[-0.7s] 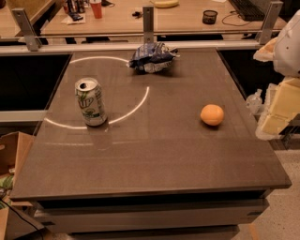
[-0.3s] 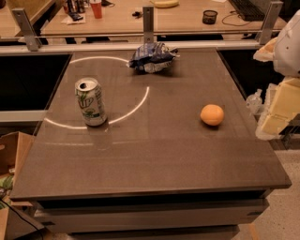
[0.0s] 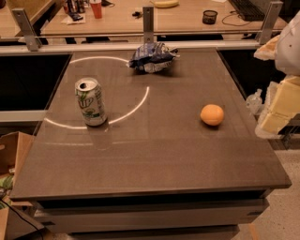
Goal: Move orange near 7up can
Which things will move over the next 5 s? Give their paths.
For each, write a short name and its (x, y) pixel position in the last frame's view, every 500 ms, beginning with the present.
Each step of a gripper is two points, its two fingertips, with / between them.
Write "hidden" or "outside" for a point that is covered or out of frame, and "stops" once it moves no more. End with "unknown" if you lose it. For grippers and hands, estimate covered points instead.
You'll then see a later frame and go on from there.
white gripper with yellow fingers: (260, 134)/(255, 55) (261, 133)/(258, 56) (261, 136)/(261, 62) (259, 141)/(265, 71) (257, 143)/(268, 75) (254, 144)/(268, 79) (248, 145)/(265, 84) (239, 149)/(258, 92) (227, 151)/(247, 98) (214, 149)/(234, 99) (205, 144)/(225, 96)

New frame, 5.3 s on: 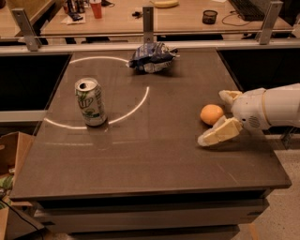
orange: (212, 115) (212, 115) (212, 113) (208, 112) (195, 112) (180, 112) (159, 108) (143, 111) (128, 115) (118, 117) (117, 117)
white gripper with yellow fingers: (200, 141)/(220, 94) (197, 132)/(214, 95) (197, 122)/(207, 98) (193, 116)/(199, 101) (181, 117)/(186, 103) (166, 116)/(171, 102) (146, 113)/(150, 99) (129, 115)/(134, 101) (115, 120)/(120, 105) (104, 122)/(109, 107) (102, 123)/(108, 107)

